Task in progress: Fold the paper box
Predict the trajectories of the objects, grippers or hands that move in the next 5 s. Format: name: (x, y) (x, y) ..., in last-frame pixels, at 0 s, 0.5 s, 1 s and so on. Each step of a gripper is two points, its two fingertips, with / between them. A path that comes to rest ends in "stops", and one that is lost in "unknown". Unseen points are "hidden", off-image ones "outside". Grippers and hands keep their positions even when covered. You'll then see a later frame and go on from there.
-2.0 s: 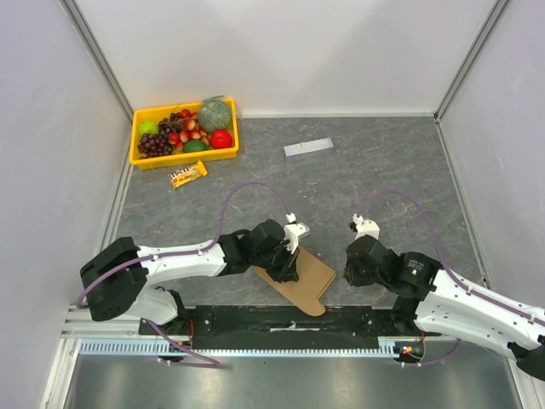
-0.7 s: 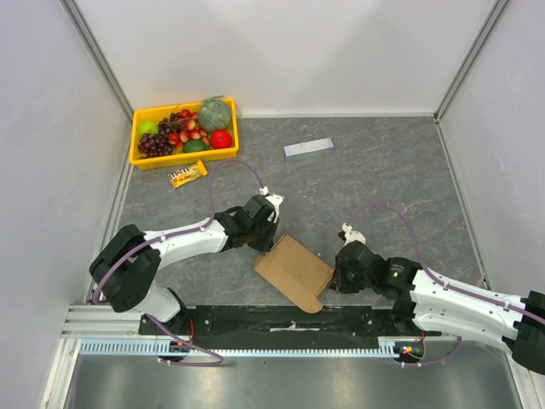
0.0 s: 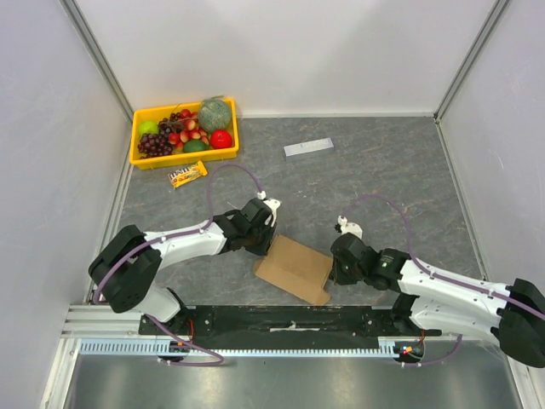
brown cardboard box: (294, 268) (296, 262) (296, 250) (298, 239) stops
robot's left gripper: (269, 250)/(269, 250) (266, 249)/(266, 249) (264, 242)/(264, 242) (257, 229)/(257, 229) (270, 223)/(270, 223) (284, 236)/(284, 236) (277, 233)/(278, 233) (249, 227)/(267, 232) (239, 231)/(260, 234) (247, 246)/(267, 250) (249, 250)/(270, 254)
robot's right gripper: (331, 276)/(331, 276) (331, 261)/(331, 261) (330, 244)/(330, 244) (341, 223)/(353, 223) (322, 217)/(323, 216) (306, 236)/(307, 236) (314, 222)/(320, 220) (325, 219)/(350, 213) (339, 211)/(362, 210) (332, 232)/(356, 231) (323, 250)/(346, 249)

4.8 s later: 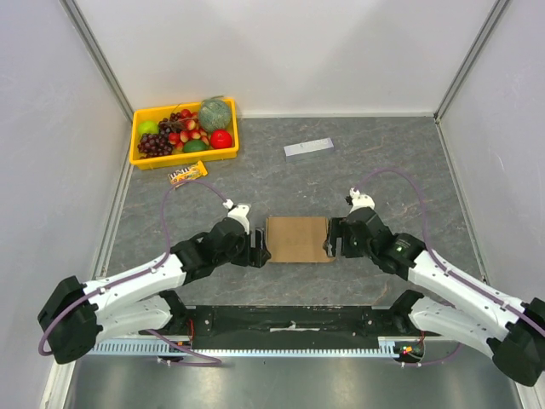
robot's left gripper: (249, 251)/(269, 254) (251, 251)/(272, 255) (256, 250)/(275, 253) (262, 251)/(279, 254) (266, 252)/(281, 255) (268, 252)/(281, 255) (268, 253)/(280, 255) (267, 253)/(280, 255) (267, 253)/(280, 255) (266, 250)/(279, 253) (263, 249)/(278, 252)
robot's right gripper: (325, 245)/(349, 243) (321, 249)/(343, 248) (318, 251)/(334, 250) (316, 252)/(331, 251) (315, 252)/(329, 252) (315, 253)/(328, 252) (316, 253)/(327, 253) (317, 253)/(326, 253) (320, 251)/(335, 250) (319, 225)/(325, 224) (306, 217)/(308, 217)

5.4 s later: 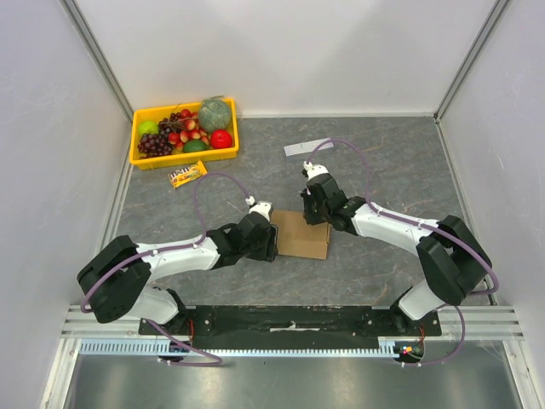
robot's left gripper: (261, 248)/(276, 251) (260, 243)/(276, 246) (257, 241)/(273, 244) (279, 257)/(279, 257) (283, 256)/(283, 256) (286, 254)/(286, 254) (289, 256)/(289, 256) (287, 258)/(287, 258) (269, 236)/(269, 236) (277, 229)/(277, 229) (285, 224)/(285, 224)
robot's right gripper: (306, 214)/(307, 214) (305, 215)/(305, 215) (318, 200)/(319, 200) (324, 209)/(324, 209) (327, 232)/(327, 232) (322, 237)/(322, 237) (320, 248)/(320, 248) (328, 248)/(328, 248) (335, 224)/(336, 224) (322, 219)/(323, 219) (315, 222)/(316, 222)

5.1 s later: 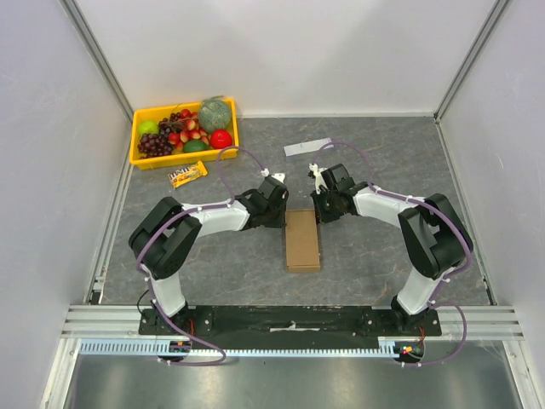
robot's left gripper: (285, 224)/(285, 224) (279, 234)/(279, 234) (280, 269)/(280, 269) (289, 273)/(289, 273) (294, 276)/(294, 276) (280, 280)/(285, 280) (239, 249)/(260, 249) (208, 229)/(229, 225) (202, 231)/(225, 226) stops
robot's right gripper: (315, 222)/(316, 222) (325, 228)/(325, 228) (338, 254)/(338, 254) (328, 268)/(328, 268) (325, 270)/(325, 270) (336, 252)/(354, 250) (342, 232)/(369, 231) (340, 218)/(365, 215) (352, 215)/(377, 216) (339, 207)/(364, 206) (348, 188)/(376, 186)

